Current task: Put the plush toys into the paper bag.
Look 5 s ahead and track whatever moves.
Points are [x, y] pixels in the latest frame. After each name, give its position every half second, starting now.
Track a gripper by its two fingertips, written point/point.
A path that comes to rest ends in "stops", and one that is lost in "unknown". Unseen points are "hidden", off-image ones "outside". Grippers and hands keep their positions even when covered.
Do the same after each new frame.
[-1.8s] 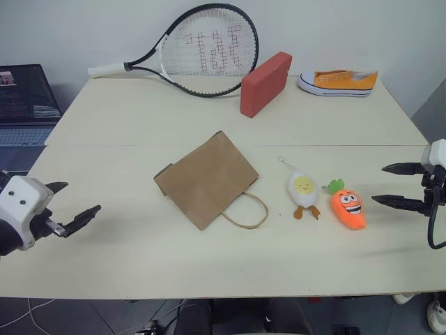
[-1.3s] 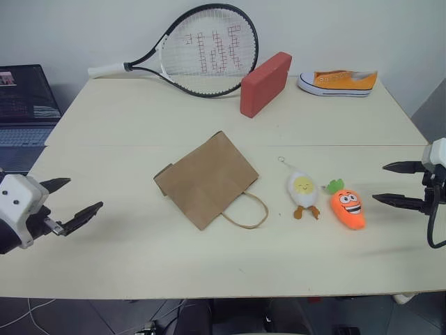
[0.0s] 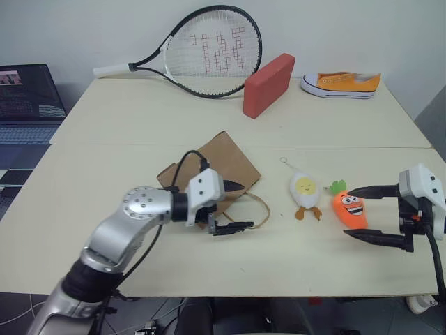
brown paper bag: [208, 180] [208, 180] [208, 180] [208, 174] [208, 173] [208, 172] [203, 167] [202, 161] [203, 164] [206, 165] [208, 165]
left gripper: [245, 187]/[254, 224] [260, 208]/[266, 231] [264, 211]/[266, 218] [257, 185]/[258, 188] [257, 176]/[258, 179] [257, 170]/[257, 172] [233, 120]/[234, 124] [236, 88]/[237, 91] [237, 122]/[238, 125] [245, 136]/[246, 139] [248, 143]/[248, 146]
right gripper: [347, 193]/[343, 231] [332, 204]/[330, 245] [321, 206]/[317, 245] [271, 199]/[265, 216] [237, 187]/[234, 193] [219, 189]/[217, 193] [225, 186]/[224, 189] [224, 186]/[222, 189] [231, 182]/[229, 185] [278, 179]/[270, 193] [300, 188]/[291, 207]

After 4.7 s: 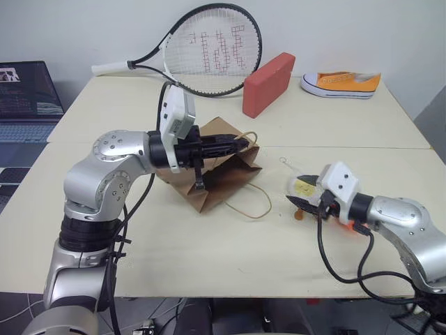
brown paper bag: [208, 165] [208, 165] [208, 165] [208, 165] [208, 167] [209, 169] [210, 169] [213, 170] [216, 172] stops
fried egg plush toy: [305, 191] [305, 191] [304, 186] [275, 172] [247, 174] [236, 172] hidden hidden [221, 185] stops
left gripper: [248, 141]/[249, 144] [247, 144]/[248, 147] [247, 144]/[247, 147] [246, 146]/[246, 148] [248, 144]/[248, 147] [250, 145]/[250, 148] [252, 149]/[252, 151] [256, 152]/[256, 155] [260, 156]/[260, 158] stops
right gripper: [296, 177]/[286, 196] [302, 195]/[295, 214] [305, 191]/[302, 195] [287, 174]/[282, 181] [257, 174]/[252, 181] [237, 168]/[233, 175] [239, 167]/[234, 175] [293, 182]/[281, 198] [346, 197]/[329, 221] [362, 207]/[347, 223] [357, 214]/[353, 220]

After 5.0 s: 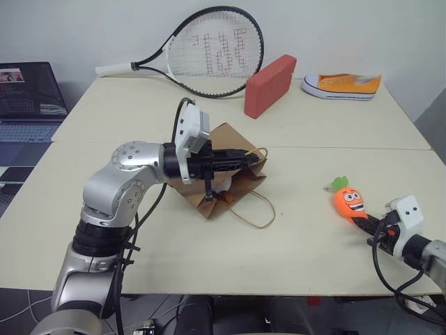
brown paper bag: [216, 172] [216, 172] [217, 172] [218, 173] [219, 172] [224, 173] [238, 176] [234, 173] [235, 184] [232, 178] [236, 174]
fried egg plush toy: [221, 185] [221, 186] [222, 186] [222, 188] [223, 186] [230, 189] [246, 197] [240, 192] [243, 202] [240, 195] [237, 190]
orange carrot plush toy: [349, 202] [303, 195] [251, 188] [237, 177] [236, 171] hidden [267, 180] [261, 175] [262, 181] [258, 180] [254, 179]
left gripper: [259, 157]/[259, 160] [258, 153]/[259, 156] [260, 150]/[261, 153] [265, 159]/[265, 162] [267, 161]/[268, 164] [268, 159]/[269, 162] [266, 154]/[267, 156] [274, 145]/[274, 149] [266, 147]/[267, 149] [269, 149]/[269, 152] [261, 157]/[261, 160]
right gripper: [357, 214]/[353, 220] [313, 205]/[309, 211] [264, 195]/[260, 202] [247, 180]/[243, 186] [243, 167]/[236, 176] [247, 165]/[234, 181] [265, 174]/[245, 196] [263, 168]/[241, 188] [263, 170]/[247, 184] [261, 170]/[244, 185] [263, 165]/[248, 176]

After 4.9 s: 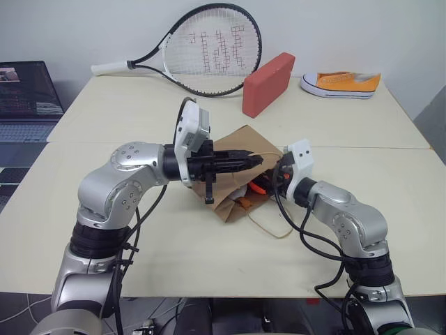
brown paper bag: [236, 175] [236, 171] [236, 170] [234, 171] [232, 170] [229, 165] [255, 165] [264, 161] stops
fried egg plush toy: [237, 191] [237, 187] [237, 186] [234, 186] [232, 184] [229, 176] [247, 181] hidden hidden hidden hidden
orange carrot plush toy: [254, 179] [255, 175] [255, 175] [254, 175] [253, 173] [250, 165] [267, 164] [273, 164] hidden hidden [275, 164]
left gripper: [263, 158]/[263, 161] [255, 150]/[256, 153] [255, 144]/[256, 147] [259, 139]/[259, 141] [256, 130]/[256, 133] [253, 121]/[254, 125] [243, 87]/[244, 91] [261, 84]/[261, 87] [247, 87]/[256, 105] [218, 100]/[235, 128] [208, 128]/[225, 151]
right gripper: [263, 166]/[247, 177] [265, 162]/[249, 173] [276, 171]/[259, 185] [296, 196]/[280, 216] [286, 206]/[277, 220] [282, 195]/[280, 198] [316, 139]/[314, 142] [319, 134]/[318, 137] [321, 129]/[311, 135] [333, 127]/[317, 142] [331, 145]/[320, 174]

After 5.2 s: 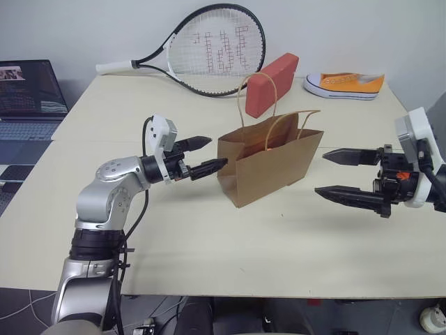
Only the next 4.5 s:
brown paper bag: [266, 159] [266, 159] [267, 161] [269, 162] [270, 164] [275, 171] [280, 180] [286, 188] stops
left gripper: [212, 140]/[228, 161] [220, 142]/[236, 165] [225, 147]/[237, 165] [233, 153]/[241, 165] [240, 159]/[245, 165] [240, 162]/[244, 171] [239, 164]/[243, 179] [238, 167]/[241, 187] [179, 162]/[189, 187] [139, 158]/[153, 184]
right gripper: [322, 156]/[314, 190] [319, 160]/[313, 193] [318, 160]/[311, 194] [316, 160]/[309, 195] [315, 161]/[307, 195] [325, 166]/[315, 201] [338, 172]/[326, 209] [351, 178]/[337, 217] [382, 156]/[370, 193] [405, 145]/[395, 182]

